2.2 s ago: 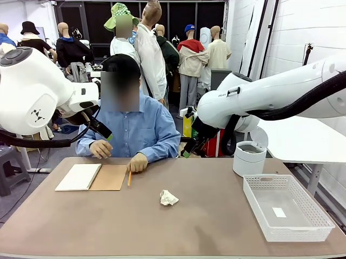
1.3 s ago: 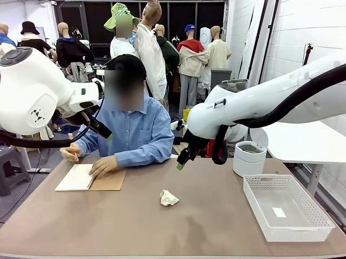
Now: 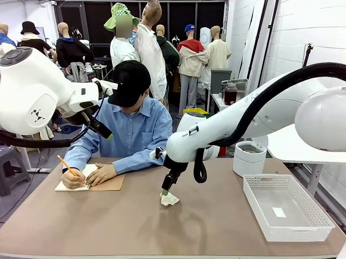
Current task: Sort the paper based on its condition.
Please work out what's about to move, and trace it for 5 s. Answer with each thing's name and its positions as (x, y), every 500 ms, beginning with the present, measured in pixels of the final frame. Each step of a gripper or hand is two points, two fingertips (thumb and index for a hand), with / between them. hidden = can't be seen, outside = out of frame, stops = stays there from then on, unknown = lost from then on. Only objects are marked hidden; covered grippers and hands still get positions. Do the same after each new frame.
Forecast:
crumpled white paper: (169, 198) (169, 198) (169, 198) (169, 198) (169, 197) (175, 184) (200, 157) (218, 139) (228, 136) (237, 133) (241, 135)
robot's right gripper: (173, 184)/(164, 194) (173, 188)/(165, 199) (171, 191)/(163, 202) (171, 195)/(164, 203) (168, 199)/(166, 203) (169, 190)/(169, 190) (199, 152)/(198, 152) (215, 144)/(214, 144) (215, 144)/(214, 144) (231, 135)/(231, 135) (241, 136)/(240, 137)

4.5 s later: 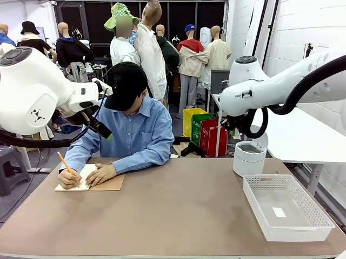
crumpled white paper: (237, 133) (241, 135) (244, 137) (248, 140) (250, 144) (250, 147) (251, 148) (251, 150) (252, 153) stops
orange pencil: (68, 169) (67, 170) (65, 170) (65, 170) (65, 169) (65, 169) (58, 171) stops
hand on the left: (79, 180)/(76, 185) (78, 180)/(75, 184) (77, 180)/(74, 184) (76, 180)/(73, 185) (76, 180)/(73, 184) (76, 180)/(74, 184) (69, 181)/(68, 186) stops
robot's right gripper: (231, 135)/(231, 135) (241, 136)/(240, 137) (248, 137)/(248, 137) (248, 141)/(247, 141) (251, 143)/(250, 143) (250, 146)/(249, 147) (254, 145)/(245, 148) (258, 140)/(241, 147) (256, 137)/(238, 143) stops

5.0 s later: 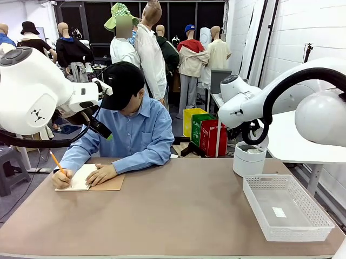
robot's right gripper: (254, 137)/(237, 143) (253, 136)/(236, 143) (230, 132)/(213, 137) (217, 138)/(200, 144) (214, 150)/(198, 156) (214, 150)/(198, 156) (208, 145)/(191, 151) (205, 145)/(188, 152) (216, 136)/(198, 143) (221, 134)/(202, 140) (220, 133)/(202, 140)

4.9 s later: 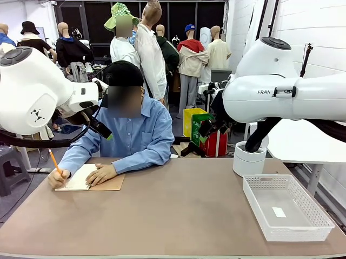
orange pencil: (57, 168) (57, 168) (56, 168) (57, 168) (56, 168) (56, 168) (55, 168) (45, 167) (48, 168) stops
hand on the left: (65, 179)/(63, 184) (64, 179)/(62, 184) (63, 179)/(61, 184) (63, 179)/(61, 184) (63, 179)/(61, 184) (62, 179)/(60, 184) (62, 179)/(59, 184) (52, 173)/(49, 178) (56, 178)/(54, 183) (58, 179)/(57, 185) (58, 179)/(56, 185)

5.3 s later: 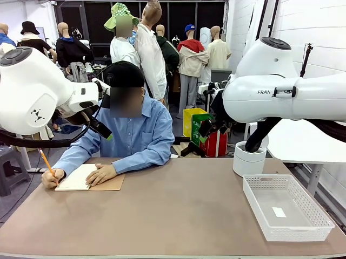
orange pencil: (50, 168) (51, 167) (89, 167) (128, 170) (131, 177) stops
white notebook page: (78, 177) (78, 177) (78, 177) (78, 177) (78, 177) (78, 177) (79, 176) (79, 175) (86, 169) (98, 158) (107, 150)
hand on the left: (57, 180)/(56, 185) (58, 179)/(56, 184) (85, 169)/(82, 179) (84, 176)/(67, 182) (85, 177)/(79, 183) (82, 177)/(80, 183) (83, 177)/(81, 185) (87, 178)/(84, 186) (100, 170)/(92, 180) (118, 156)/(111, 163) (121, 145)/(117, 150)
hand on the right: (96, 165)/(85, 181) (96, 165)/(85, 181) (96, 162)/(95, 172) (126, 169)/(129, 174) (126, 176)/(133, 180) (123, 178)/(131, 183) (114, 176)/(117, 185) (101, 174)/(96, 185) (98, 175)/(91, 187) stops

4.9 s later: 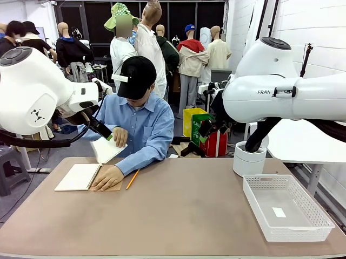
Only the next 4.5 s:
white notebook page: (108, 148) (102, 155) (105, 153) (112, 147) (114, 144) (110, 145) (124, 144) (119, 144) (133, 144) (151, 153)
hand on the left: (124, 142)/(121, 147) (110, 156)/(101, 161) (108, 153)/(102, 159) (116, 141)/(113, 148) (115, 138)/(113, 143) (100, 135)/(98, 139) (124, 128)/(122, 132) (110, 144)/(114, 149) (108, 149)/(109, 154) (109, 153)/(109, 158)
hand on the right: (99, 175)/(91, 186) (99, 175)/(91, 186) (99, 175)/(91, 186) (99, 175)/(92, 186) (102, 164)/(96, 175) (131, 134)/(131, 140) (126, 128)/(127, 133) (130, 141)/(123, 145) (146, 146)/(138, 152) (163, 154)/(155, 161)

